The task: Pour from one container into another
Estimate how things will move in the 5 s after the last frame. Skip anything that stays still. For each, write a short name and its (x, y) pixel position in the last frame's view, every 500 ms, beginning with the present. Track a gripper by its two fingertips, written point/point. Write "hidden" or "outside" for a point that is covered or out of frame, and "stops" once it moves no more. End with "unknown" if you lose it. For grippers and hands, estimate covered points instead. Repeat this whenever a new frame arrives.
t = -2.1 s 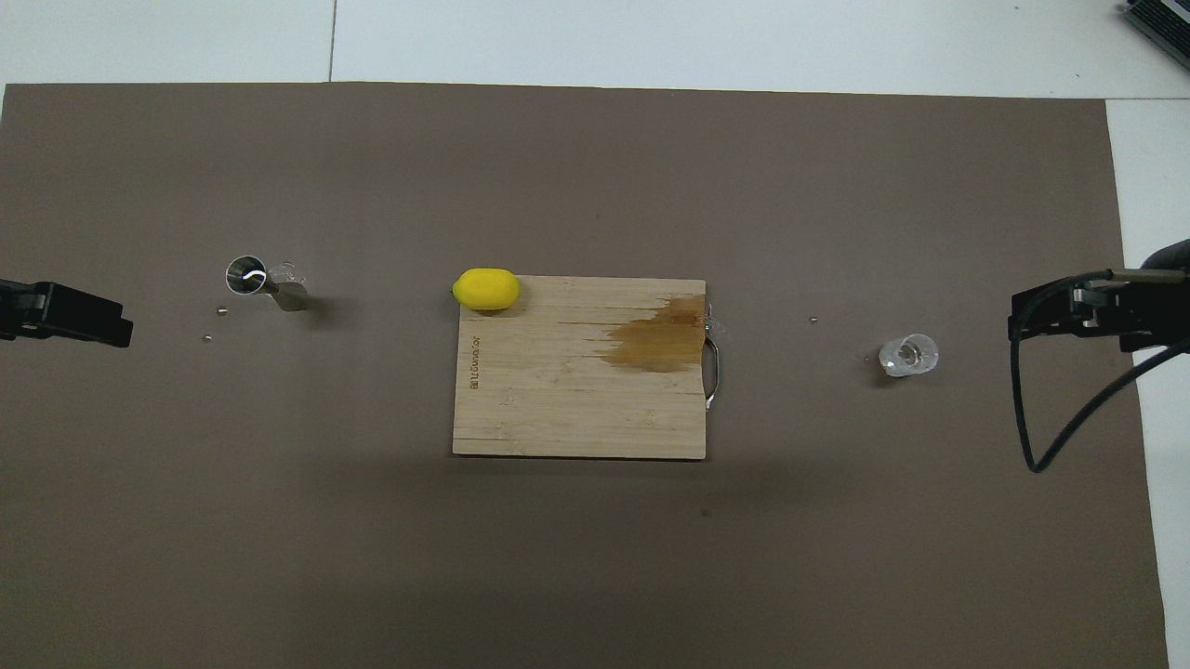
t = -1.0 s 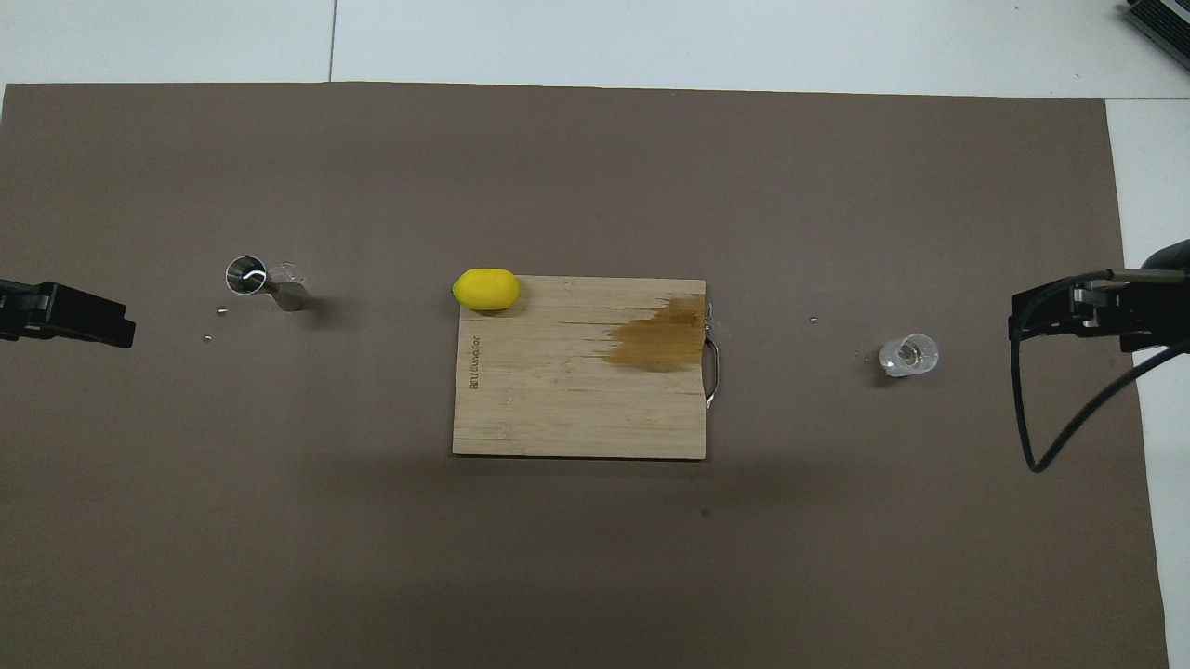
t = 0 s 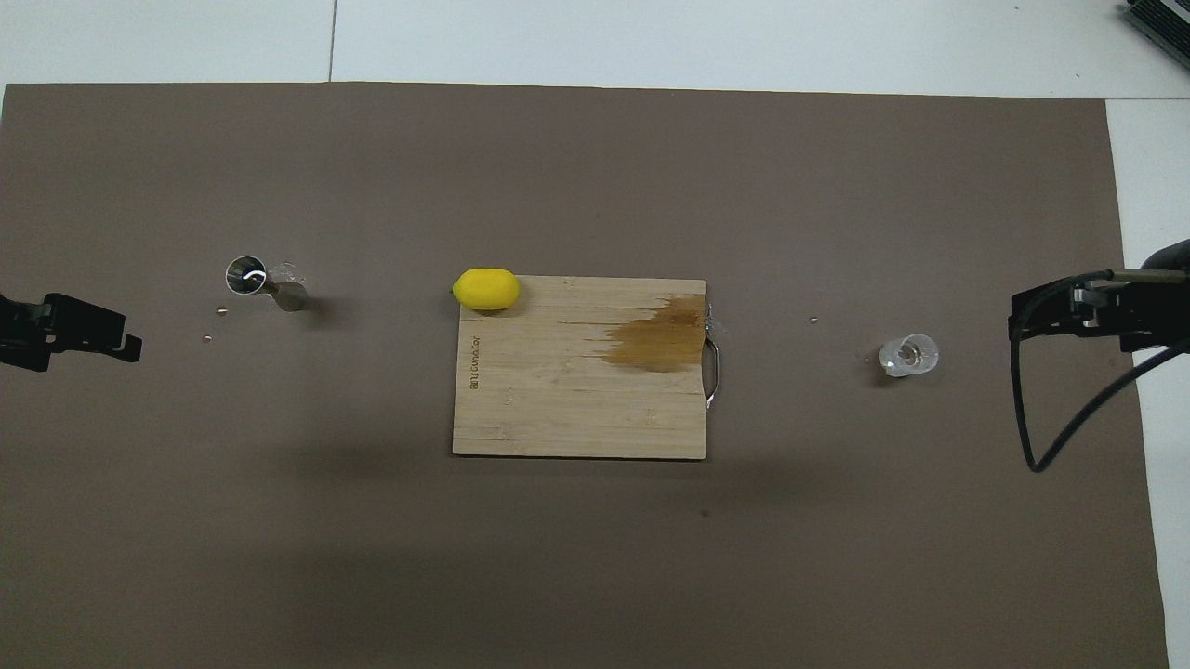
steel jigger: (266, 284) (266, 284) (266, 284) (266, 284) (266, 284) (266, 284) (266, 284) (266, 284) (266, 284) (273, 282) (301, 278)
robot's left gripper: (127, 349)/(60, 384) (143, 297)/(127, 376) (142, 281)/(171, 350) (180, 281)/(218, 334) (213, 268)/(255, 315) (216, 259)/(258, 304) (225, 256)/(266, 300) (226, 257)/(264, 298) (233, 259)/(265, 292) (246, 261)/(270, 287) (267, 255)/(288, 284)

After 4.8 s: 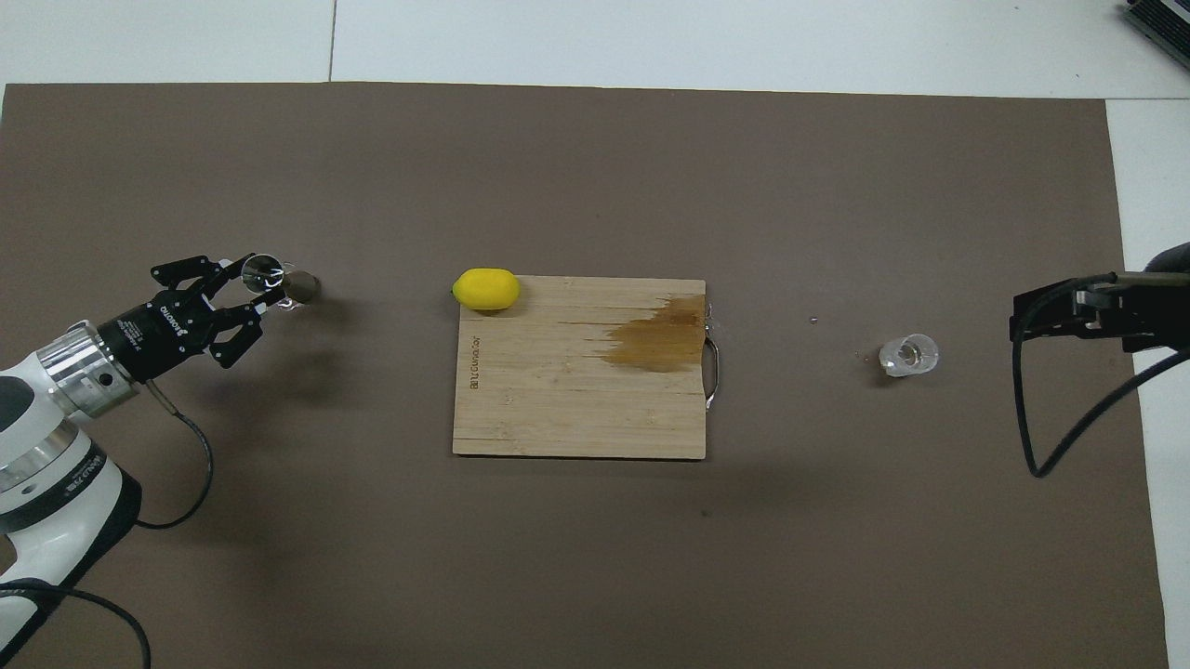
steel jigger: (281, 281) (328, 275) (464, 271) (577, 295) (645, 312) (655, 323) (661, 332) (660, 334) (658, 334) (655, 330) (653, 325)
robot's left gripper: (254, 258)/(277, 286) (312, 249)/(331, 280) (448, 245)/(464, 283) (582, 277)/(599, 316) (640, 284)/(655, 322) (652, 298)/(667, 335) (658, 309)/(673, 345) (653, 309)/(667, 344) (650, 309)/(665, 345) (650, 309)/(670, 357) (641, 304)/(668, 371)
robot's right gripper: (1124, 339)/(1017, 329) (1114, 312)/(1010, 298) (1102, 344)/(1018, 284) (1048, 367)/(1013, 283) (1002, 362)/(981, 289) (979, 381)/(962, 316) (941, 381)/(929, 319) (907, 388)/(898, 326) (896, 387)/(887, 331) (898, 375)/(894, 342) (896, 361)/(892, 326)

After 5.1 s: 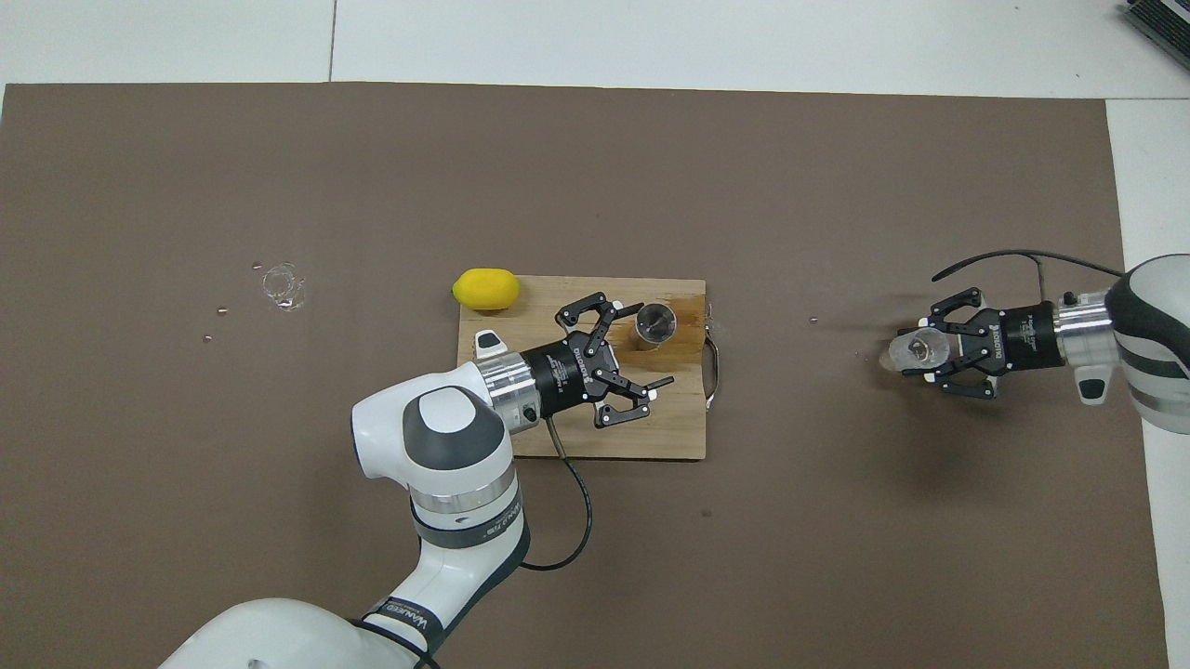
small clear glass: (920, 349) (864, 304) (808, 270) (761, 270) (715, 286) (690, 309) (683, 310) (678, 308) hidden hidden (671, 310)
robot's left gripper: (641, 304)/(669, 371) (635, 303)/(662, 369) (632, 302)/(660, 368) (594, 283)/(624, 347) (513, 270)/(531, 341) (419, 257)/(412, 329) (315, 205)/(273, 266) (250, 257)/(167, 269) (120, 332)/(25, 312) (109, 320)/(7, 298) (106, 322)/(5, 303)
robot's right gripper: (890, 357)/(886, 322) (846, 328)/(846, 291) (796, 300)/(801, 262) (728, 302)/(734, 263) (698, 326)/(697, 286) (701, 329)/(694, 289) (704, 322)/(693, 283) (706, 325)/(689, 289) stops

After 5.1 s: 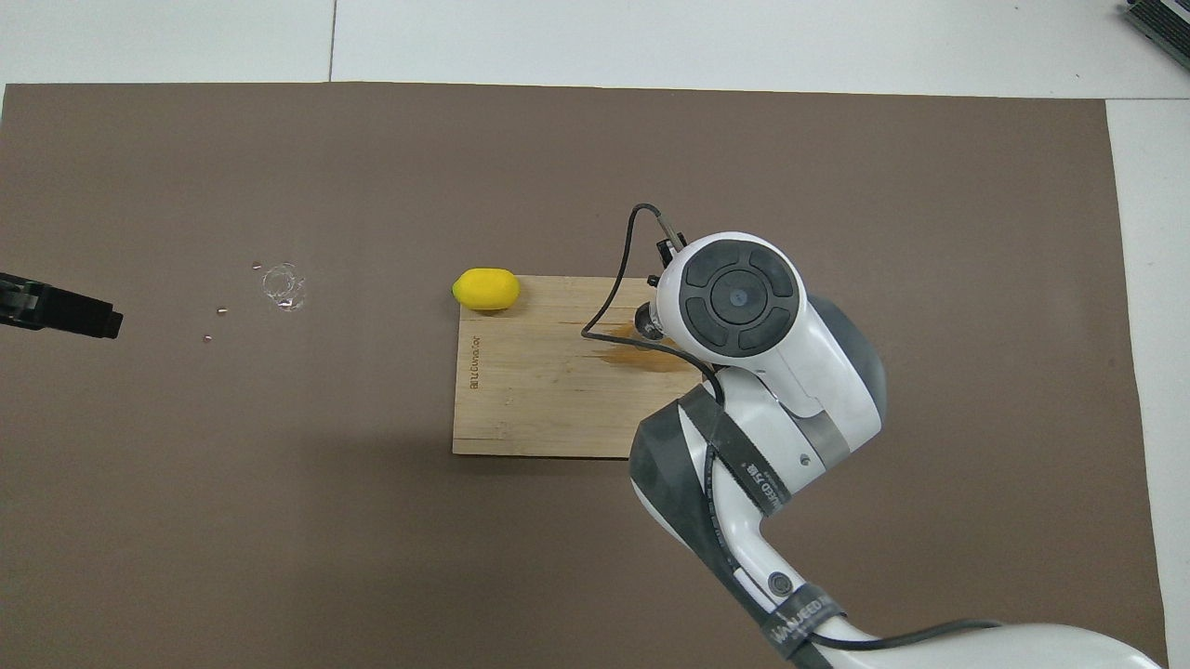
small clear glass: (671, 310) (673, 309) (677, 308) (684, 302) (690, 295) (724, 287) (793, 285) (867, 307) (909, 334) (908, 350) (902, 360)
robot's left gripper: (107, 323)/(5, 305) (120, 321)/(22, 306) (132, 326)/(34, 311) stops
robot's right gripper: (699, 319)/(682, 282) (701, 319)/(686, 281) (700, 319)/(688, 281) (698, 315)/(689, 277) (702, 314)/(693, 276) (725, 307)/(720, 269) (797, 307)/(795, 270) (859, 327)/(857, 292) (900, 354)/(898, 320) (890, 368)/(887, 334) (896, 381)/(891, 330)

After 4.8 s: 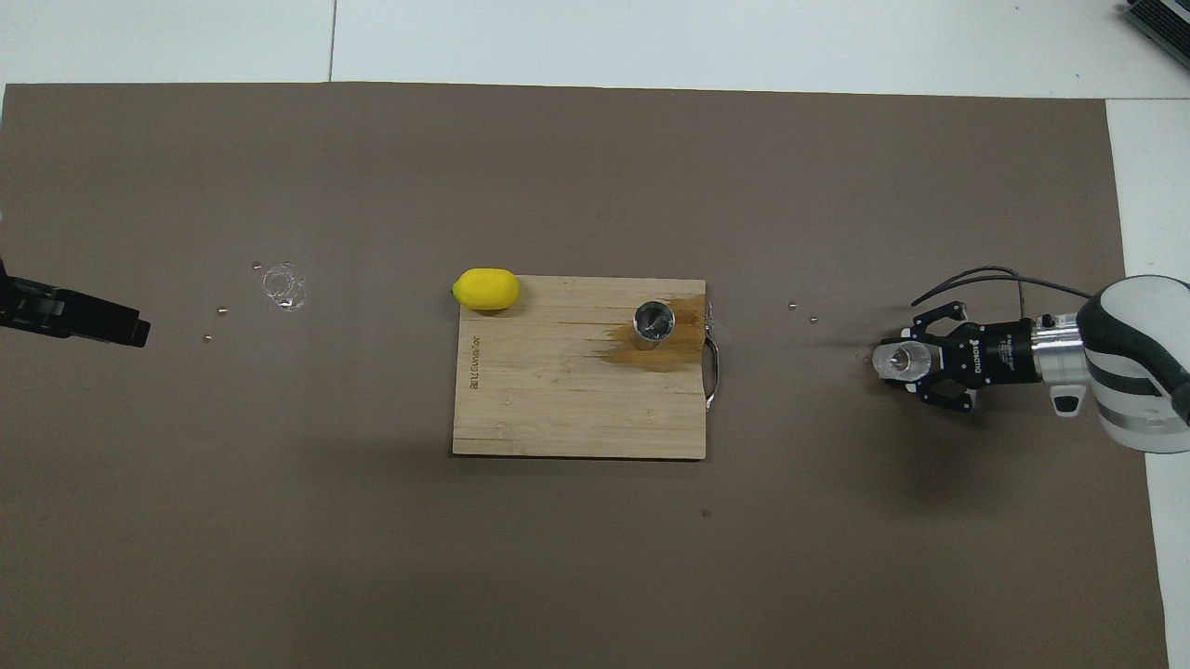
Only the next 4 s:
robot's right gripper: (887, 377)/(883, 343) (916, 380)/(913, 317) (955, 374)/(938, 309) (953, 371)/(898, 329) (941, 351)/(870, 334) (1049, 330)/(955, 316) (1098, 317)/(999, 304) (1087, 328)/(985, 319) (1087, 324)/(985, 318)

